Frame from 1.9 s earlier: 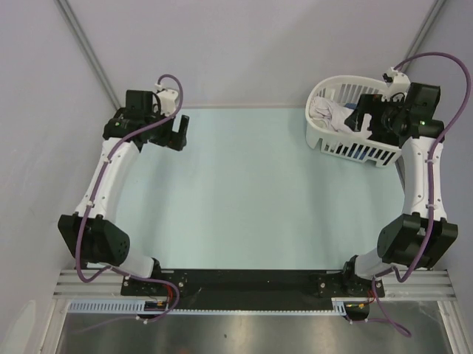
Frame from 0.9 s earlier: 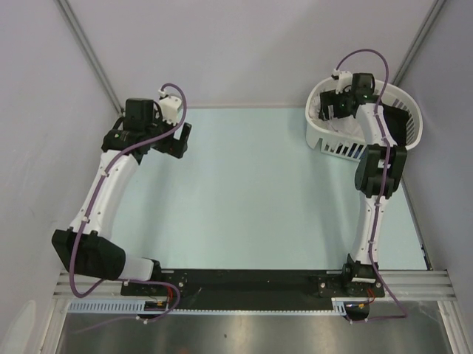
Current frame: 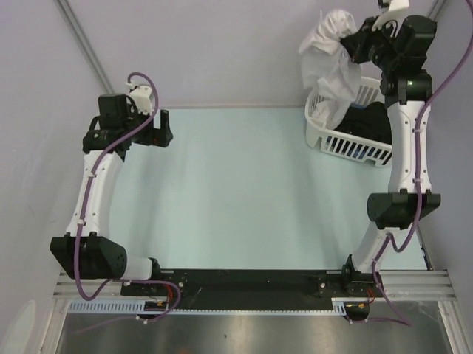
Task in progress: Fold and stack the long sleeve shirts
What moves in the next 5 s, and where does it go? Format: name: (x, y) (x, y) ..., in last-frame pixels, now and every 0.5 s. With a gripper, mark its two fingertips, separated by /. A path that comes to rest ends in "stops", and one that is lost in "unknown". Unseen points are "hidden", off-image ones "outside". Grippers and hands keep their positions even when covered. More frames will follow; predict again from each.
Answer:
white long sleeve shirt: (330, 65) (246, 77) (250, 171) (250, 173) (250, 173) (247, 169) (230, 176) (243, 181) (243, 181) (243, 181) (238, 181)
robot's left gripper: (147, 131)/(172, 135) (129, 127)/(154, 127) (144, 153)/(165, 160) (144, 154)/(166, 162) (145, 155)/(166, 163) (141, 154)/(163, 163) (144, 159)/(165, 166) (153, 177)/(173, 183) (172, 182)/(186, 178) (157, 181)/(171, 175) (143, 183)/(160, 179)
robot's right gripper: (342, 40)/(342, 40) (258, 45)/(260, 44) (284, 145)/(303, 144) (279, 153)/(293, 133) (289, 150)/(288, 138) (252, 122)/(252, 122) (228, 119)/(228, 119) (285, 183)/(300, 172) (229, 146)/(241, 133) (193, 174)/(202, 155) (205, 177)/(206, 175)

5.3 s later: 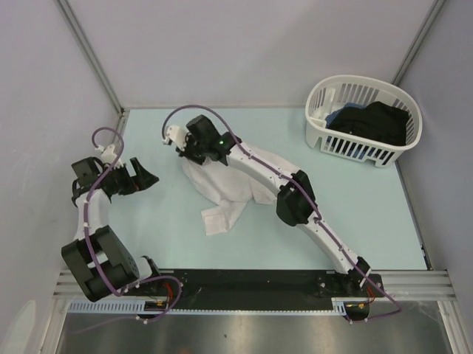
white long sleeve shirt: (235, 181) (229, 176) (277, 215) (275, 215) (268, 207) (263, 199) (267, 192) (264, 184) (268, 185) (278, 190) (282, 195)
robot's left gripper: (140, 183)/(157, 178) (136, 163)/(154, 162) (200, 191)/(212, 205) (206, 208)/(209, 211) (160, 174)/(160, 174) (224, 167)/(224, 167) (240, 131)/(240, 131) (228, 104)/(228, 104) (217, 100)/(217, 100) (249, 134)/(249, 134) (228, 133)/(241, 139)
robot's right gripper: (188, 158)/(188, 158) (282, 141)/(297, 122) (305, 199)/(320, 181) (299, 204)/(304, 198) (261, 162)/(261, 162) (278, 163)/(290, 152) (281, 181)/(292, 160) (254, 190)/(259, 165) (255, 181)/(255, 181) (296, 148)/(296, 148) (315, 158)/(315, 158)

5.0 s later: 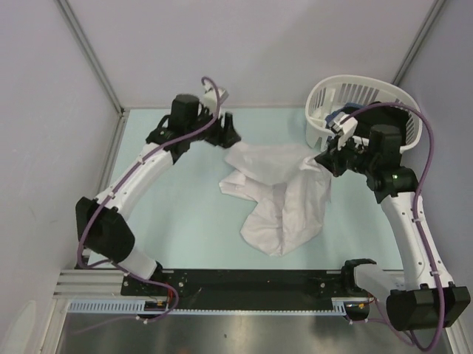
white long sleeve shirt: (282, 194) (283, 201) (283, 199) (249, 184) (245, 205) (245, 205) (241, 206) (235, 206) (231, 204) (230, 190) (225, 188)
robot's left gripper: (228, 133)/(241, 139) (241, 208)/(249, 225) (249, 219)/(249, 219) (176, 212)/(176, 212) (174, 185)/(181, 197) (205, 196)/(206, 208) (159, 185)/(159, 185) (141, 196)/(151, 204) (199, 179)/(202, 192) (188, 148)/(188, 148) (161, 211)/(165, 221)
robot's right gripper: (315, 158)/(315, 158) (317, 154)/(317, 154) (317, 151)/(317, 151) (308, 163)/(308, 163) (306, 193)/(306, 193) (306, 195)/(306, 195) (307, 195)/(307, 195) (303, 196)/(304, 196) (304, 196)/(304, 196) (305, 171)/(305, 171) (292, 202)/(292, 202)

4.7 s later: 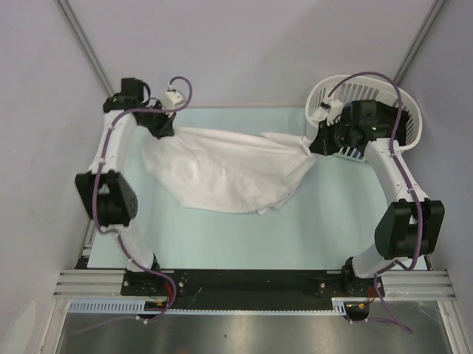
white long sleeve shirt: (228, 168) (223, 197) (223, 197) (223, 197) (220, 194) (217, 191) (218, 190) (219, 190) (222, 189) (222, 170) (221, 137)
robot's left gripper: (175, 136)/(175, 136) (158, 201)/(163, 214) (202, 188)/(202, 202) (232, 205)/(220, 216) (226, 215)/(217, 219) (192, 200)/(192, 200) (175, 195)/(175, 195) (175, 196)/(175, 196) (162, 197)/(164, 202) (168, 201)/(168, 201) (142, 112)/(142, 112)
robot's right gripper: (308, 151)/(308, 151) (295, 211)/(295, 211) (296, 208)/(296, 208) (297, 206)/(297, 206) (296, 205)/(296, 205) (285, 183)/(286, 181) (285, 169)/(289, 168) (281, 165)/(281, 165) (297, 153)/(297, 153) (298, 153)/(298, 153) (307, 73)/(307, 73)

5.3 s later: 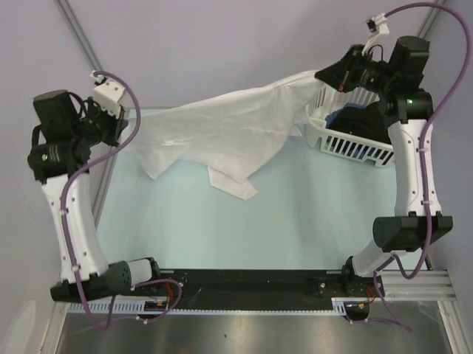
white long sleeve shirt: (225, 131) (219, 143) (210, 108) (206, 54) (223, 149) (225, 171) (225, 176) (225, 176) (225, 176) (226, 176) (227, 180)
robot's left gripper: (126, 121)/(126, 121) (111, 86)/(111, 86) (126, 55)/(126, 55) (95, 30)/(95, 30) (158, 189)/(158, 189) (155, 229)/(157, 236) (150, 188)/(162, 198) (148, 190)/(162, 195) (148, 188)/(162, 194) (146, 186)/(160, 192) (145, 183)/(160, 189)
robot's right gripper: (318, 73)/(318, 73) (320, 34)/(320, 34) (291, 35)/(291, 35) outside (307, 167)/(307, 167) (304, 228)/(306, 214) (289, 180)/(296, 171) (287, 170)/(296, 165) (282, 157)/(288, 153) (283, 159)/(283, 159) (266, 166)/(266, 166)

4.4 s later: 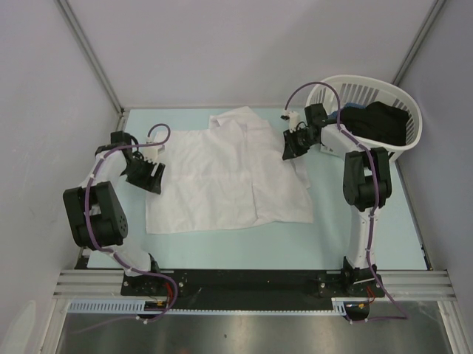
white long sleeve shirt: (225, 176) (227, 180) (229, 184) (229, 184) (230, 184) (221, 187) (219, 188) (221, 192) (224, 198) stops
robot's left gripper: (146, 186)/(160, 192) (145, 184)/(160, 190) (146, 183)/(160, 189) (140, 208)/(154, 213) (151, 232)/(153, 233) (133, 236)/(133, 236) (129, 236)/(129, 236) (130, 244)/(130, 244) (122, 222)/(138, 231) (125, 131)/(146, 139) (138, 129)/(159, 135)
robot's right gripper: (283, 159)/(284, 158) (270, 159)/(270, 159) (266, 221)/(264, 202) (303, 183)/(307, 179) (308, 190)/(313, 186) (307, 183)/(315, 178) (301, 187)/(302, 187) (312, 189)/(312, 189) (310, 183)/(319, 175) (276, 116)/(290, 108) (260, 119)/(271, 115)

